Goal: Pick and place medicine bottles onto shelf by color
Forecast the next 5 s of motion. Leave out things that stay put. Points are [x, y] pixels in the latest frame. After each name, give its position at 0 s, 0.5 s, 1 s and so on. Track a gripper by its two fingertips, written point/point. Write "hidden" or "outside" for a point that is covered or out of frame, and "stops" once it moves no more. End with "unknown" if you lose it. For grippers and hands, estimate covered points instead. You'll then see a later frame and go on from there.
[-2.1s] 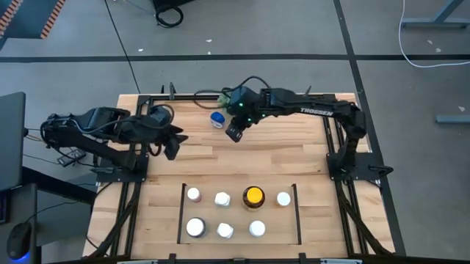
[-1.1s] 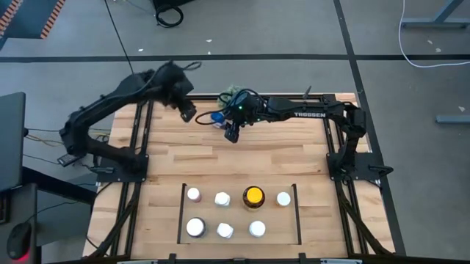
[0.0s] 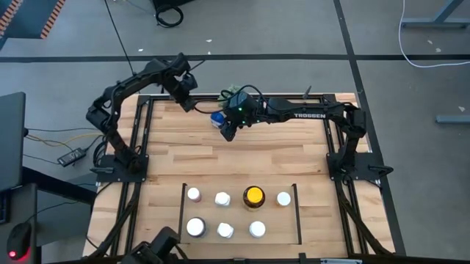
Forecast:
robot's left gripper: [194, 109]/[194, 109] [191, 87]/[191, 87] [180, 69]/[183, 72] [176, 75]/[178, 78] [173, 77]/[175, 79] [168, 79]/[169, 81] stops

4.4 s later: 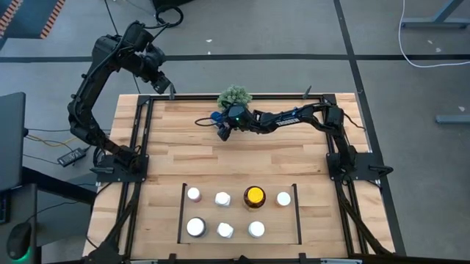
blue-capped medicine bottle: [217, 120] [215, 122] [213, 124] [211, 126] [209, 128] [209, 128] [208, 129] [206, 131] [205, 134] [203, 144] [203, 151]
robot's right gripper: [217, 124]/[224, 115] [218, 123]/[223, 116] [217, 127]/[220, 122] [213, 125]/[216, 121] [207, 121]/[210, 117] [204, 128]/[210, 117] [205, 124]/[212, 113] [202, 132]/[208, 122] [201, 135]/[207, 125] [198, 150]/[202, 139] [200, 145]/[203, 135]

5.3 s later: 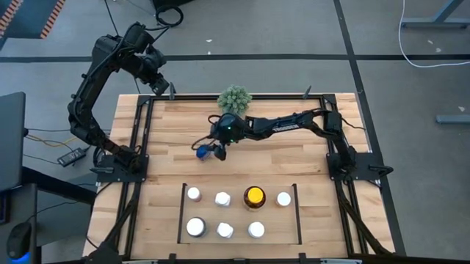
blue-capped medicine bottle: [203, 153] [203, 153] [203, 153] [203, 153] [203, 154] [198, 153] [192, 142] [196, 129] [211, 119] [239, 120] [268, 127]
robot's left gripper: [165, 85]/[166, 86] [165, 85]/[166, 86] [168, 87]/[168, 88] [169, 89]/[170, 90] [169, 89]/[170, 89] [169, 89]/[170, 89] [169, 89]/[170, 89] [170, 77]/[171, 77] [160, 70]/[161, 71] stops
robot's right gripper: [206, 148]/[208, 138] [208, 154]/[204, 139] [207, 155]/[202, 140] [206, 160]/[201, 146] [204, 158]/[203, 148] [203, 158]/[202, 151] [194, 145]/[194, 138] [199, 132]/[199, 125] [212, 121]/[212, 114] [236, 123]/[237, 116] [269, 129]/[271, 123]

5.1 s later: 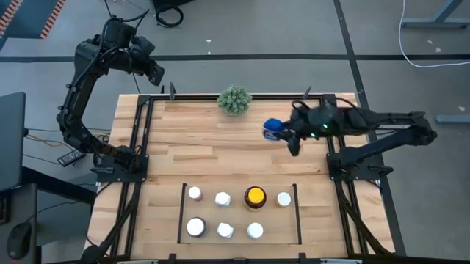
blue-capped medicine bottle: [273, 130] [289, 144] [292, 166] [290, 204] [288, 216] [286, 222] [284, 228] stops
robot's left gripper: [163, 70]/[164, 70] [163, 69]/[164, 70] [165, 73]/[167, 74] [176, 85]/[178, 87] [179, 100]/[181, 101] [183, 97]/[185, 99] [183, 97]/[185, 98] [183, 97]/[186, 99] [184, 99]/[187, 101] [185, 100]/[188, 102] [208, 98]/[210, 101]
robot's right gripper: [273, 133]/[276, 126] [290, 148]/[291, 141] [294, 171]/[293, 162] [295, 212]/[291, 201] [295, 234]/[293, 222] [286, 236]/[286, 225] [286, 234]/[287, 222] [286, 237]/[287, 220] [288, 242]/[287, 223] [292, 233]/[292, 214] [291, 185]/[292, 173]

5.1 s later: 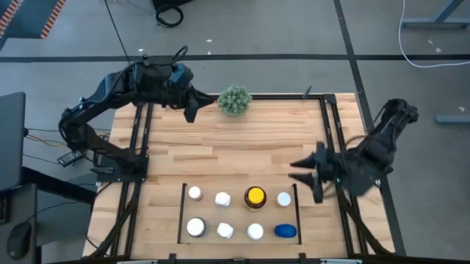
robot's left gripper: [212, 98]/[213, 101] [206, 126]/[207, 127] [177, 131]/[177, 131] [171, 136]/[171, 136] [181, 144]/[181, 144] stops
robot's right gripper: [289, 176]/[290, 166] [293, 150]/[293, 149] [294, 142]/[294, 142] [290, 133]/[290, 133] [286, 140]/[286, 140] [285, 145]/[285, 145] [284, 143]/[284, 143] [305, 126]/[305, 125] [318, 124]/[317, 123] [302, 137]/[302, 136] [293, 163]/[293, 162]

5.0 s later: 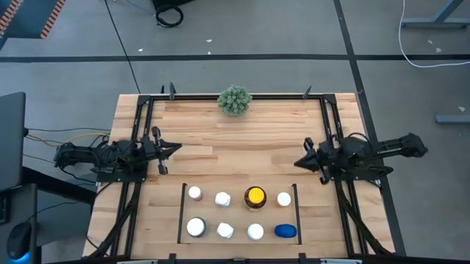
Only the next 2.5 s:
robot's right gripper: [293, 163]/[293, 162] [292, 167]/[292, 166] [313, 149]/[312, 148] [360, 124]/[360, 123] outside outside

